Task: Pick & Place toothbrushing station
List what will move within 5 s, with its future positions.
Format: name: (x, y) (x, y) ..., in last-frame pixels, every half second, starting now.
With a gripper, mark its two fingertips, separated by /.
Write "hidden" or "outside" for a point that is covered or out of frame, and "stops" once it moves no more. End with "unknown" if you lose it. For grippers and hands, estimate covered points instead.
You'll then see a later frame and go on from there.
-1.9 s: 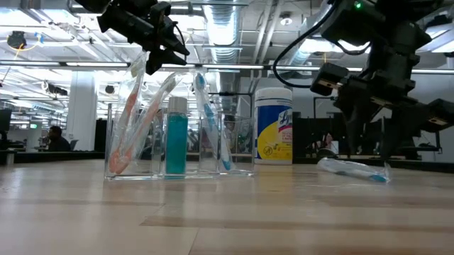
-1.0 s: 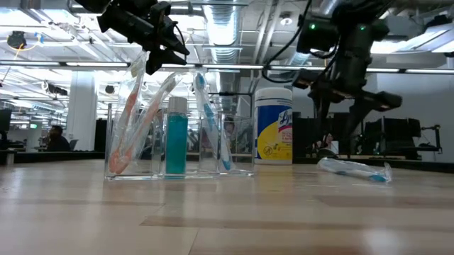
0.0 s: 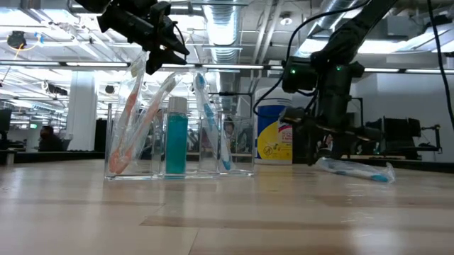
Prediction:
wrapped blue toothbrush: (355, 170) (323, 147) (292, 124) (260, 55) (235, 19) (239, 33) (244, 53) (228, 65) (217, 87) (214, 102) (221, 111)
robot's left gripper: (186, 63)/(188, 54) (186, 63)/(188, 55) (185, 63)/(188, 55) (185, 64)/(188, 56) (186, 63)/(189, 55) (187, 62)/(189, 54) (191, 58)/(193, 50) (194, 55)/(196, 46) stops
robot's right gripper: (309, 168)/(328, 172) (311, 169)/(313, 169) (280, 129)/(280, 129) (251, 45)/(251, 45) outside outside outside (222, 9)/(222, 9) (203, 38)/(203, 38) (200, 51)/(200, 51) (213, 65)/(213, 65)

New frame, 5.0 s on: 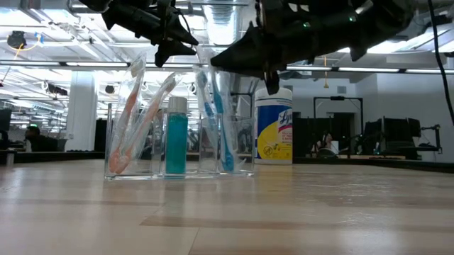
robot's right gripper: (213, 65)/(213, 65) (213, 60)/(215, 65) (211, 38)/(218, 65) outside/(235, 5) (272, 8)/(283, 25) (392, 2)/(414, 13) outside outside outside outside outside

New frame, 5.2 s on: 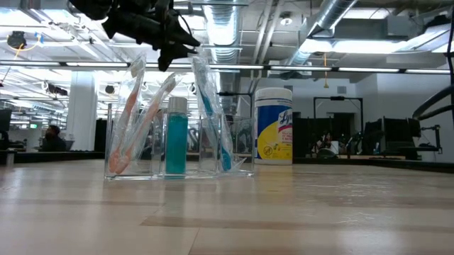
wrapped blue toothbrush: hidden hidden (433, 161) (360, 144) (280, 95) (238, 48) (228, 63) (218, 78) (224, 93) (219, 110) (218, 112)
robot's right gripper: outside outside outside (329, 130)/(329, 130) (253, 61)/(253, 61) (241, 26)/(241, 26) (234, 16)/(234, 16) (217, 35)/(217, 35) (217, 47)/(217, 47) (210, 69)/(210, 69) (205, 69)/(205, 70)

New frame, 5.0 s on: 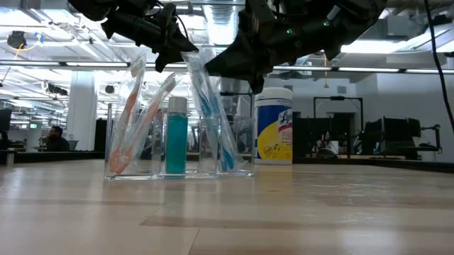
robot's left gripper: (196, 59)/(198, 52) (196, 59)/(198, 52) (190, 70)/(192, 63) (142, 107)/(150, 100) (88, 105)/(101, 101) outside/(9, 77) outside outside outside outside outside
robot's right gripper: (205, 69)/(205, 70) (203, 60)/(207, 77) outside/(227, 15) outside outside outside outside outside outside outside outside

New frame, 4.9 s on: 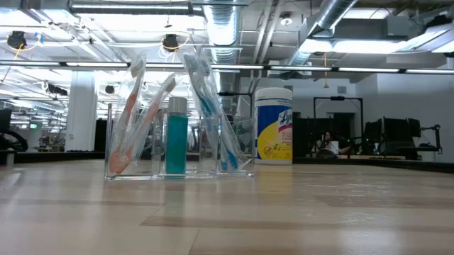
clear acrylic organizer: (179, 145) (179, 145) (179, 145) (179, 145) (184, 145) (189, 145) stops
small teal mouthwash bottle: (176, 138) (176, 138) (176, 138) (176, 138) (180, 138) (186, 138) stops
wrapped orange toothbrush: (126, 115) (126, 115) (126, 115) (126, 115) (130, 115) (138, 116) stops
wrapped orange toothbrush: (145, 124) (145, 124) (145, 124) (145, 124) (149, 124) (155, 124) stops
robot's left gripper: outside outside outside outside outside outside outside (64, 131)/(81, 120) (64, 157)/(83, 146) (63, 173)/(74, 168) (84, 162)/(84, 162)

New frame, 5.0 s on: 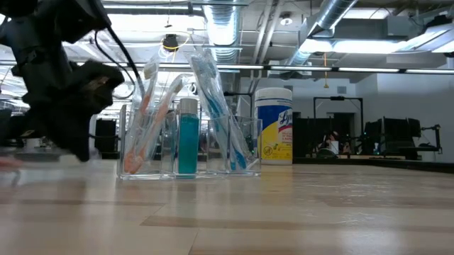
wrapped blue toothbrush: (218, 115) (218, 115) (218, 115) (218, 115) (218, 115) (218, 115) (218, 115) (208, 114) (203, 114) stops
wrapped blue toothbrush: (222, 113) (222, 113) (222, 113) (222, 113) (222, 113) (222, 113) (222, 113) (214, 113) (210, 113) stops
wrapped orange toothbrush: (31, 163) (82, 109) (134, 54) (186, 7) (183, 35) (170, 61) (154, 93) (145, 105) stops
clear acrylic organizer: (189, 145) (189, 145) (189, 145) (189, 145) (189, 145) (189, 145) (189, 145) (177, 144) (170, 144) stops
small teal mouthwash bottle: (187, 138) (187, 138) (187, 138) (187, 138) (187, 138) (187, 138) (187, 138) (174, 137) (167, 136) stops
wrapped orange toothbrush: (140, 116) (140, 116) (140, 116) (140, 116) (140, 116) (140, 116) (140, 116) (126, 114) (118, 113) stops
wrapped orange toothbrush: (156, 124) (156, 124) (156, 124) (156, 124) (156, 124) (156, 124) (156, 124) (142, 123) (134, 122) stops
wrapped blue toothbrush: (221, 121) (221, 121) (221, 121) (221, 121) (221, 121) (221, 121) (221, 121) (213, 121) (208, 120) stops
robot's left gripper: (84, 162)/(84, 162) (138, 73)/(138, 73) outside outside outside (191, 3)/(191, 3) (174, 29)/(174, 29) (169, 40)/(169, 36) (171, 25)/outside outside outside

